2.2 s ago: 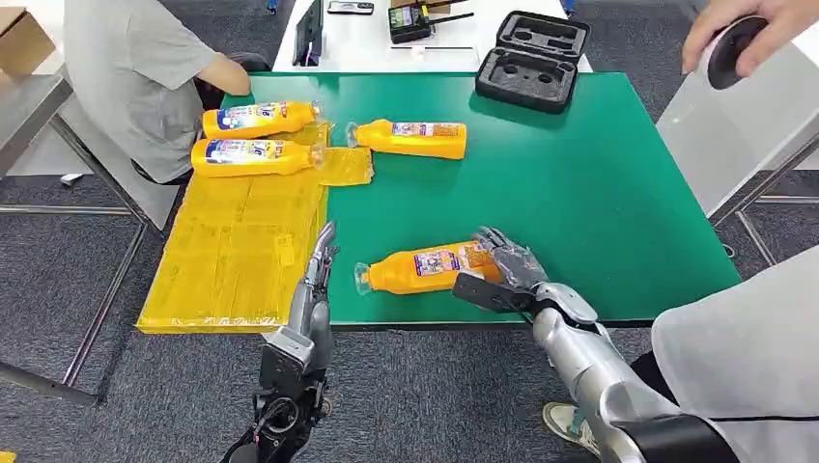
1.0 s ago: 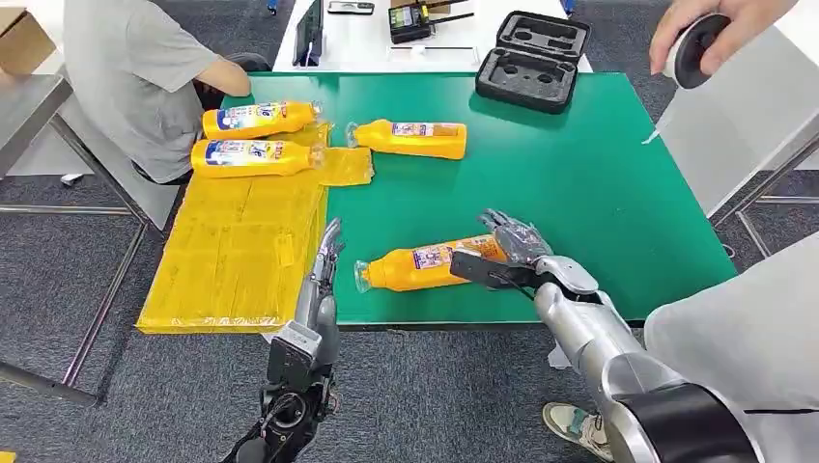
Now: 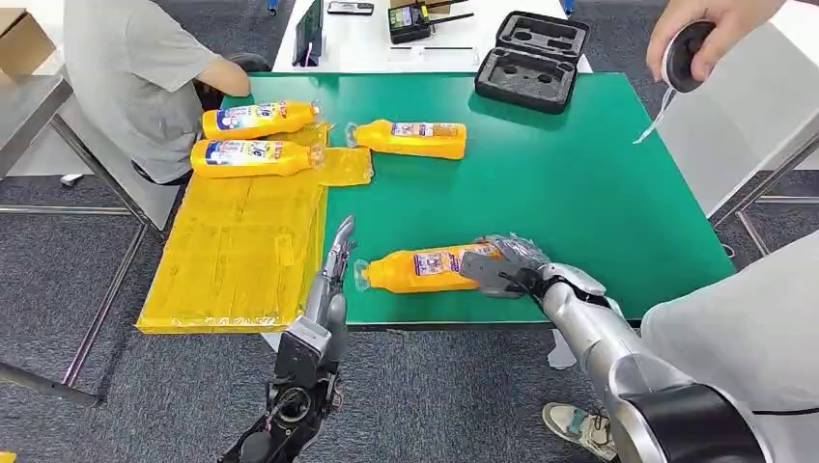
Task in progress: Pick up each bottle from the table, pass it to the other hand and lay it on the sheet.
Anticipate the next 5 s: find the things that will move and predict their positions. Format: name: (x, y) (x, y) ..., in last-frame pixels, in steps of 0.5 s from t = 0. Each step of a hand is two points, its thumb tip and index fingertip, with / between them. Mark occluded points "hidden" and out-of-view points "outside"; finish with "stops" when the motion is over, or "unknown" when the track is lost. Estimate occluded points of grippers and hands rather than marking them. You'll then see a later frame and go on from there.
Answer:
orange detergent bottle: (434, 269) (434, 269) (418, 233) (445, 215) (445, 215) (426, 224) (402, 235) (382, 239) (371, 242) (357, 251) (365, 245)
left robot hand: (339, 295)/(351, 216) (339, 292)/(351, 214) (284, 270)/(280, 192) (245, 268)/(259, 200) (243, 270)/(260, 213) (254, 273)/(264, 219) (295, 282)/(289, 216) (344, 295)/(322, 216) (338, 288)/(322, 227) (314, 269)/(314, 238) (297, 263)/(307, 218)
right robot hand: (481, 290)/(477, 240) (481, 290)/(476, 240) (463, 266)/(467, 215) (471, 264)/(486, 217) (464, 270)/(482, 224) (449, 279)/(466, 233) (428, 289)/(444, 240) (410, 294)/(426, 243) (402, 297)/(416, 245) (393, 304)/(403, 249) (398, 303)/(413, 250)
operator's right hand: (697, 77)/(655, 78) (726, 27)/(677, 41) (736, 4)/(690, 32) (772, 18)/(757, 27) (803, 25)/(793, 48) (815, 27)/(807, 65) (817, 30)/(812, 72) (817, 40)/(815, 83) (817, 47)/(816, 90) (817, 45)/(814, 90) (815, 31)/(813, 72)
operator's left hand with red bracelet: outside outside outside outside outside (817, 249)/(810, 260) (816, 242)/(805, 255) (811, 219)/(795, 237) outside outside outside

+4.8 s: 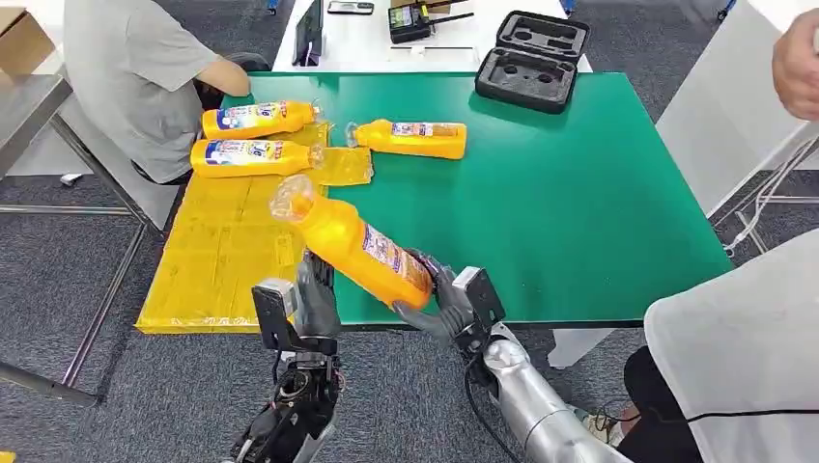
orange detergent bottle: (360, 249) (372, 238) (371, 231) (361, 237) (355, 239) (348, 243) (347, 245) (348, 245) (352, 244) stops
left robot hand: (305, 265)/(311, 230) (287, 261)/(301, 201) (307, 267)/(317, 214) (326, 277)/(322, 227) (328, 278)/(322, 232) (321, 273)/(318, 234) (315, 266)/(317, 234) (316, 263)/(319, 234) (319, 267)/(324, 235) (333, 270)/(327, 236) (370, 275)/(330, 237)
right robot hand: (394, 306)/(409, 252) (403, 299)/(417, 248) (402, 292)/(415, 240) (392, 295)/(406, 244) (386, 298)/(400, 245) (380, 301)/(393, 250) stops
operator's right hand: (816, 36)/(813, 79) (813, 23)/(814, 61) (817, 38)/(814, 83) (817, 55)/(814, 97) (817, 65)/(814, 106) (815, 64)/(814, 103) (813, 58)/(814, 96) (813, 50)/(814, 88) (810, 53)/(814, 91) (808, 55)/(814, 91) (812, 61)/(814, 99)

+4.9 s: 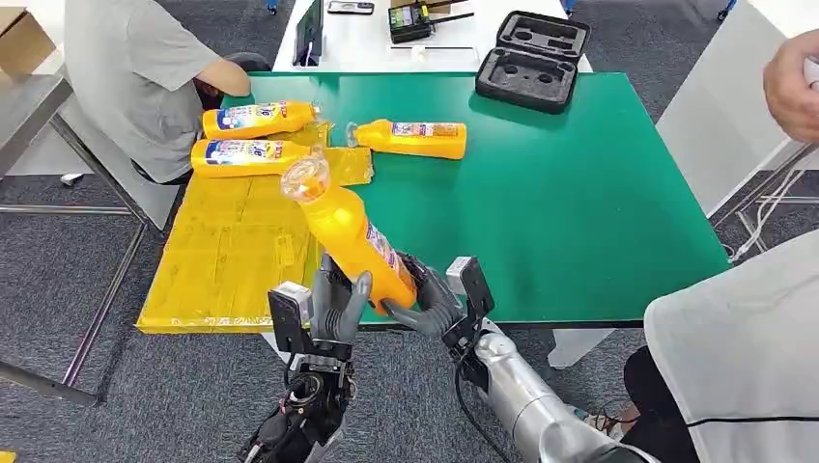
left robot hand: (367, 274)/(330, 237) (382, 278)/(330, 237) (367, 272)/(328, 236) (336, 265)/(324, 235) (313, 262)/(320, 235) (340, 263)/(320, 235) (317, 259)/(320, 233) (338, 261)/(321, 232) (372, 267)/(324, 231) (384, 271)/(328, 233) (385, 270)/(334, 234)
right robot hand: (384, 303)/(397, 253) (383, 305)/(397, 254) (381, 304)/(395, 254) (377, 305)/(391, 255) (374, 309)/(388, 258) (372, 308)/(386, 260) (372, 308)/(386, 259) (372, 307)/(387, 259) (371, 307)/(388, 260) (374, 308)/(389, 260) (372, 316)/(394, 263)

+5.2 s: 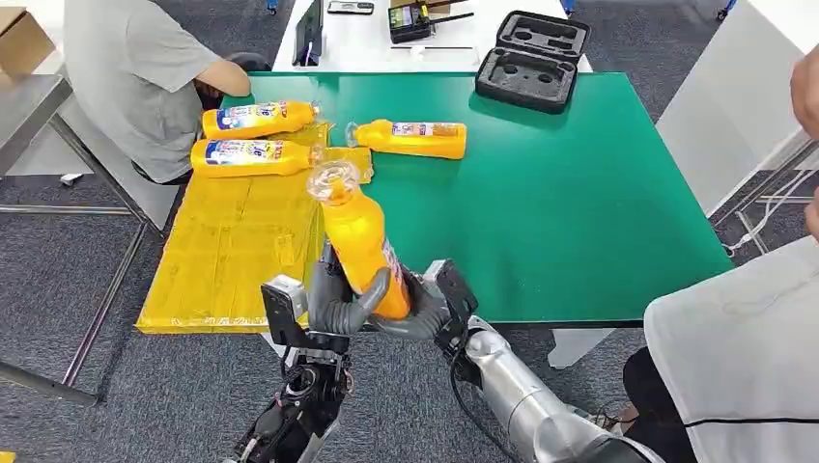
orange detergent bottle: (362, 247) (362, 247) (340, 234) (306, 219) (299, 207) (270, 197) (262, 212) (260, 228) (264, 247) (257, 260) (248, 261)
left robot hand: (385, 270)/(337, 234) (385, 270)/(337, 234) (369, 255)/(314, 223) (333, 245)/(284, 200) (321, 235)/(287, 179) (293, 220)/(267, 164) (282, 235)/(274, 179) (277, 254)/(281, 200) (276, 272)/(289, 221) (274, 288)/(280, 231) (276, 298)/(264, 225)
right robot hand: (371, 320)/(395, 265) (370, 324)/(394, 266) (403, 289)/(412, 238) (442, 289)/(428, 250) (453, 300)/(431, 253) (455, 300)/(431, 250) (450, 297)/(424, 246) (444, 294)/(415, 243) (440, 293)/(408, 239) (436, 292)/(404, 237) (435, 289)/(402, 235)
operator's right hand: (817, 74)/(816, 113) (817, 45)/(814, 83) (814, 32)/(805, 81) (814, 40)/(806, 80) (817, 38)/(815, 69) outside outside outside outside outside outside
operator's left hand with red bracelet: (817, 193)/(809, 211) (817, 212)/(810, 224) (817, 237)/(810, 247) (794, 182)/(763, 199) (711, 163)/(665, 176) (594, 192)/(548, 206) (531, 209)/(495, 223) (511, 223)/(480, 235) (499, 233)/(472, 242) (489, 244)/(463, 252) (493, 243)/(467, 251)

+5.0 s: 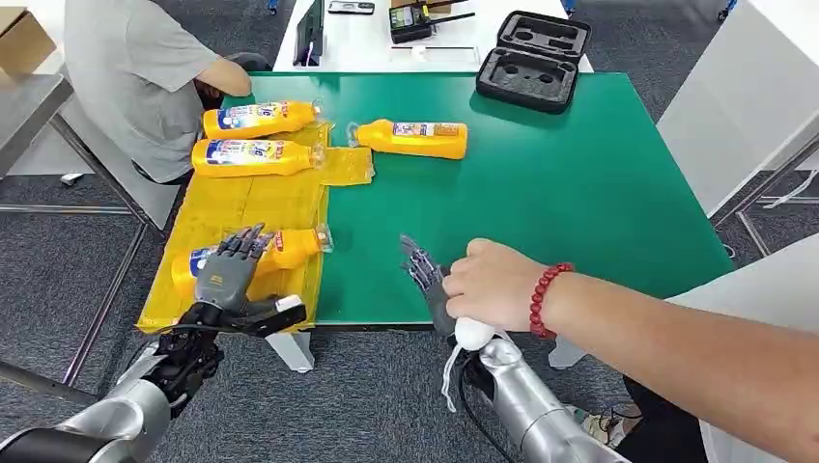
orange detergent bottle: (248, 261) (248, 263) (248, 265) (248, 265) (248, 265) (248, 265) (244, 230) (239, 196) (241, 192) (247, 182) (252, 174)
orange detergent bottle: (409, 138) (409, 138) (409, 138) (415, 134) (429, 184) (426, 263) (419, 279) (418, 278) (417, 275) (416, 268) (415, 261)
left robot hand: (276, 298)/(264, 225) (296, 292)/(277, 218) (309, 283)/(284, 209) (299, 269)/(273, 199) (276, 264)/(257, 193) (283, 276)/(273, 200) (303, 289)/(302, 210) (319, 300)/(325, 217) (321, 301)/(328, 213) (317, 300)/(324, 205) (318, 298)/(326, 204)
right robot hand: (435, 289)/(402, 235) (440, 275)/(403, 235) (443, 271)/(404, 238) (461, 284)/(436, 241) (504, 295)/(505, 226) (504, 293)/(522, 225) (489, 284)/(514, 226) (479, 279)/(504, 223) (466, 287)/(482, 226) (457, 288)/(468, 227) (455, 282)/(465, 224)
operator's right hand: outside outside outside outside outside outside outside (817, 32)/(778, 27) outside outside (816, 38)/(749, 46)
operator's left hand with red bracelet: (493, 243)/(467, 251) (653, 202)/(613, 216) (749, 178)/(701, 194) outside outside outside outside outside outside outside outside
seated person's right hand: outside outside outside (321, 48)/(326, 63) (388, 168)/(379, 195) (354, 224)/(345, 252) (296, 202)/(288, 232) (258, 177)/(251, 205) (253, 173)/(251, 196) (256, 165)/(256, 190) (261, 157)/(261, 180)
seated person's left hand: outside outside outside outside (258, 88)/(280, 90) (259, 101)/(285, 102) (259, 102)/(284, 100) (250, 86)/(271, 82) (229, 76)/(249, 71) (219, 97)/(243, 96) (218, 106)/(239, 101)

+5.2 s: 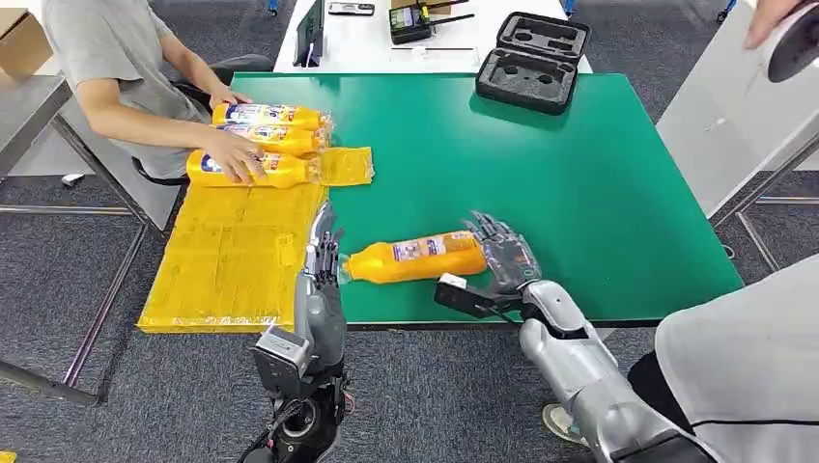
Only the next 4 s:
right robot hand: (454, 280)/(465, 223) (454, 275)/(465, 223) (453, 272)/(463, 223) (454, 268)/(450, 214) (452, 267)/(442, 211) (451, 273)/(442, 216) (451, 277)/(442, 218) (452, 287)/(442, 225) (455, 298)/(444, 234)
operator's right hand: (816, 38)/(749, 46) (794, 66)/(724, 66) (775, 83)/(706, 80) (768, 87)/(699, 83) (753, 92)/(687, 90) (719, 102)/(657, 102) (697, 111)/(640, 113) (694, 119)/(639, 122) (693, 123)/(641, 126)
seated person's right hand: (262, 153)/(262, 175) (226, 84)/(231, 101) outside outside outside outside outside outside outside

